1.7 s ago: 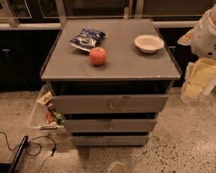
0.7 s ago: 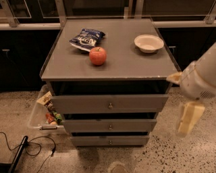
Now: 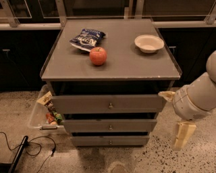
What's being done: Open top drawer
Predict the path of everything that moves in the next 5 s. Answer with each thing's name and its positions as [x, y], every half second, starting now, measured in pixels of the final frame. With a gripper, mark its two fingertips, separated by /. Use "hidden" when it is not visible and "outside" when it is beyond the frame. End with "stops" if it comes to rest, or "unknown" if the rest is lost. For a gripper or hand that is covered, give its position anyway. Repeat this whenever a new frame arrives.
robot gripper with yellow fingers: [158, 94]/[175, 150] [157, 93]/[173, 147] [150, 87]/[164, 137] [142, 81]/[154, 127] [139, 82]/[149, 125] [142, 85]/[151, 127] [139, 85]/[148, 125] [134, 84]/[144, 122] [130, 86]/[140, 122] [130, 91]/[135, 115] [130, 96]/[133, 112]

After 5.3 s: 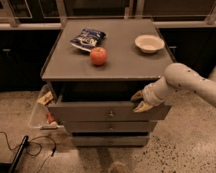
gray top drawer: [110, 104] [110, 104] [110, 104] [110, 105] [110, 106] [110, 108] [110, 109] [110, 110] [110, 112] stops
robot gripper with yellow fingers: [131, 100]/[134, 111] [131, 100]/[133, 111] [131, 100]/[133, 111] [133, 101]/[135, 115] [134, 104]/[136, 116] [134, 108]/[136, 121] [134, 109]/[136, 121] [134, 110]/[136, 123] [133, 115]/[138, 137] [136, 118]/[138, 134] [136, 118]/[138, 133]

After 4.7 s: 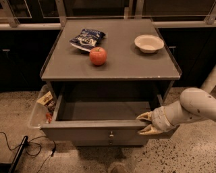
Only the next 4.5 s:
gray top drawer: [110, 114] [110, 114] [110, 114] [110, 114] [110, 116] [110, 118] [110, 119] stops
robot gripper with yellow fingers: [136, 119]/[138, 133] [136, 118]/[138, 133] [136, 118]/[137, 132] [136, 120]/[141, 140] [137, 123]/[143, 143] [139, 126]/[144, 144] [141, 129]/[145, 145] [141, 130]/[145, 146] [141, 128]/[153, 156] [140, 125]/[161, 165]

